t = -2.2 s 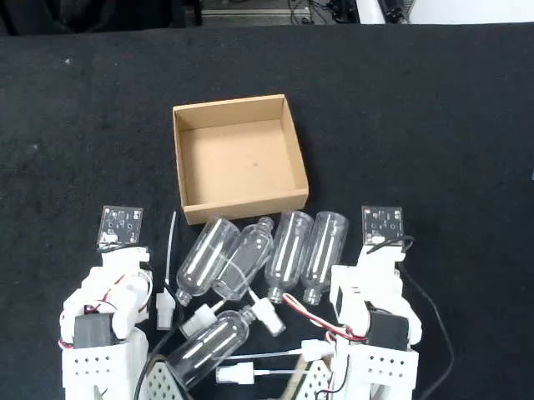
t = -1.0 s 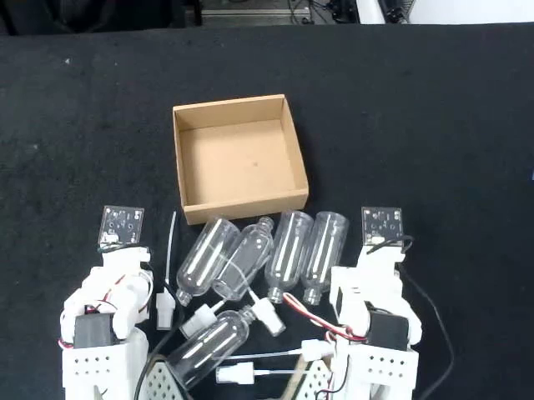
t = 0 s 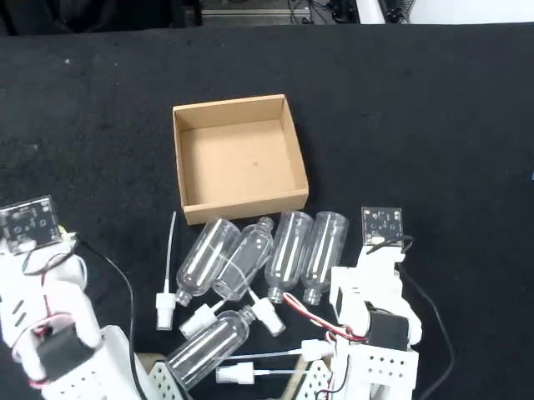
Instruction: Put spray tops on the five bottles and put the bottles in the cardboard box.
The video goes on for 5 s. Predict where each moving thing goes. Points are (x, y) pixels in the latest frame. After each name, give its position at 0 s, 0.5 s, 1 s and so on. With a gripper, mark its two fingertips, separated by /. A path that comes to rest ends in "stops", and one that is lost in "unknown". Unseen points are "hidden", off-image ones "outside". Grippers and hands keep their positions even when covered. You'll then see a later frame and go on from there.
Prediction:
clear plastic bottle: (206, 258) (206, 258) (206, 258) (206, 258) (206, 259) (207, 260) (207, 260) (206, 260) (205, 261) (202, 261) (172, 245)
left gripper: (61, 227)/(48, 234) (98, 202)/(57, 208) (158, 231)/(122, 224) (208, 255)/(174, 238) (214, 266)/(178, 246) (220, 276)/(182, 253) (225, 283)/(185, 258) (226, 278)/(187, 255) (227, 273)/(188, 251) (225, 266)/(188, 248) (196, 247)/(161, 231)

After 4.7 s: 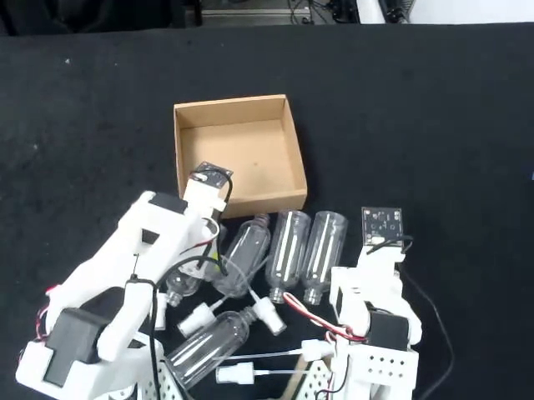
clear plastic bottle: (198, 262) (159, 237) (122, 226) (87, 243) (52, 260) (37, 273) (38, 282) (38, 286) (38, 286) (39, 282) (34, 271)
left gripper: (220, 263)/(188, 247) (184, 239)/(148, 223) (145, 223)/(108, 213) (101, 223)/(67, 231) (57, 222)/(26, 248) (27, 235)/(4, 274) outside (48, 281)/(4, 288) (54, 286)/(12, 277) (60, 294)/(22, 262) (53, 292)/(19, 257)
right gripper: (355, 292)/(364, 292) (355, 292)/(364, 292) (351, 288)/(360, 287) (338, 275)/(347, 272) (325, 263)/(335, 258) (301, 260)/(310, 254) (285, 263)/(295, 257) stops

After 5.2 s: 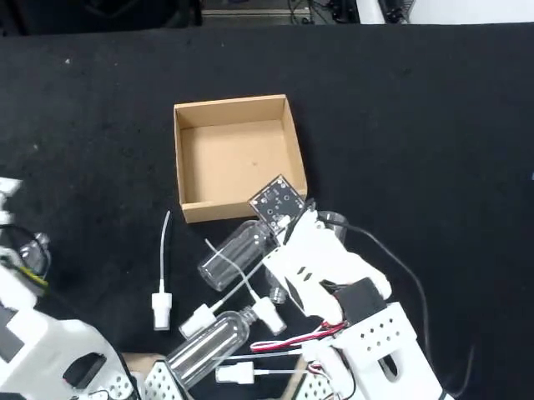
white spray top with tube: (255, 373) (255, 373) (255, 373) (255, 373) (255, 374) (253, 379) (251, 383) stops
right gripper: (285, 265)/(295, 258) (285, 265)/(295, 258) (285, 266)/(295, 259) (286, 266)/(295, 259) (277, 269)/(287, 262) (229, 285)/(245, 274) (181, 301)/(202, 286) (154, 309)/(175, 295) (156, 306)/(172, 298) (240, 290)/(254, 289) (346, 270)/(359, 276)

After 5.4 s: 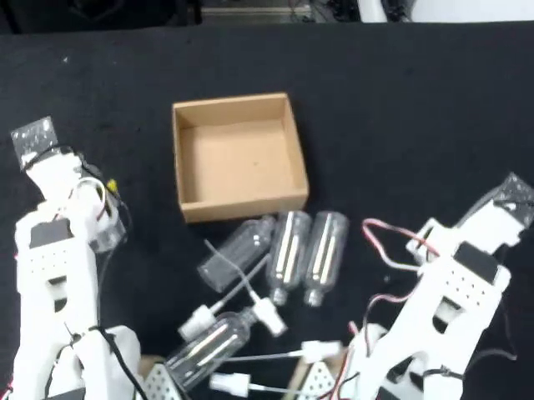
clear plastic bottle: (99, 212) (108, 226) (108, 226) (108, 226) (108, 226) (108, 226) (108, 226) (108, 226) (109, 229) (103, 222) (106, 199)
white spray top with tube: hidden (445, 253) (447, 253) (446, 252) (445, 250) (445, 249) hidden (436, 247) hidden (402, 165) (299, 107)
left gripper: (113, 181)/(77, 190) (118, 196)/(83, 205) (118, 196)/(83, 205) (118, 196)/(83, 205) (118, 196)/(83, 205) (118, 196)/(83, 205) (118, 196)/(83, 205) (118, 196)/(83, 205) (119, 199)/(83, 207) (115, 196)/(80, 205) (122, 174)/(84, 191)
right gripper: (430, 254)/(442, 267) (428, 254)/(439, 268) (431, 252)/(439, 270) (430, 247)/(437, 266) (429, 242)/(434, 261) (428, 239)/(432, 257) (425, 237)/(429, 255) (424, 235)/(431, 252) (423, 223)/(437, 223) (390, 158)/(411, 152) (286, 92)/(314, 88)

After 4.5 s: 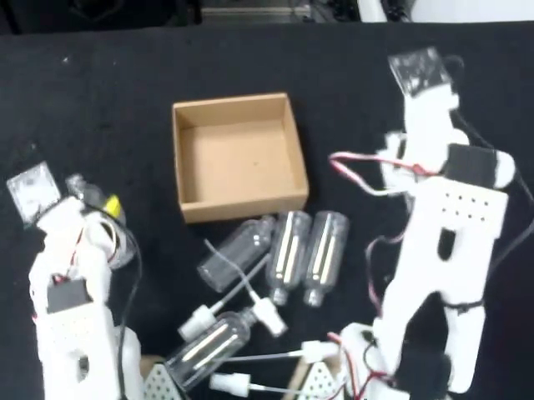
clear plastic bottle: (103, 222) (106, 199) (124, 173) (143, 178) (166, 186) (169, 187) (169, 189) (171, 190) (145, 178) (90, 163) (57, 165)
white spray top with tube: (402, 165) (299, 107) (255, 47) (236, 55) (208, 75) (206, 86) (181, 121) (181, 151) (150, 149) (73, 145) (33, 142)
left gripper: (115, 196)/(80, 205) (122, 174)/(84, 191) (141, 147)/(97, 162) (168, 152)/(122, 157) (201, 164)/(155, 153) (203, 165)/(159, 155) (204, 167)/(160, 157) (204, 166)/(160, 157) (177, 153)/(130, 147) (109, 130)/(59, 144) (67, 130)/(25, 150)
right gripper: (390, 158)/(411, 152) (286, 92)/(314, 88) (239, 23)/(273, 17) (219, 31)/(256, 25) (190, 54)/(230, 48) (187, 69)/(227, 61) (165, 102)/(202, 90) (231, 112)/(290, 98) (299, 167)/(334, 159) (319, 206)/(337, 201) (314, 212)/(330, 207)

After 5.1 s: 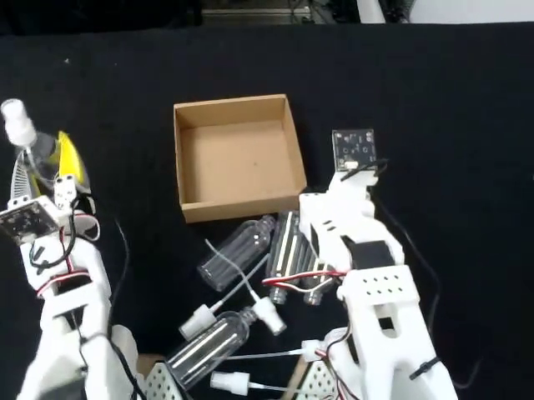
clear plastic bottle: (53, 166) (12, 188) hidden hidden hidden hidden hidden hidden (22, 184) (103, 136) (163, 128)
white spray top with tube: (28, 142) hidden hidden hidden hidden hidden hidden hidden hidden (88, 111) (152, 100)
left gripper: (62, 132)/(22, 152) (12, 169)/(0, 194) (0, 192)/(0, 220) (1, 194)/(0, 226) (2, 183)/(0, 228) (0, 178)/(0, 223) (0, 180)/(0, 221) (0, 187)/(0, 214) (20, 153)/(11, 177) (118, 97)/(72, 112) (184, 91)/(138, 95)

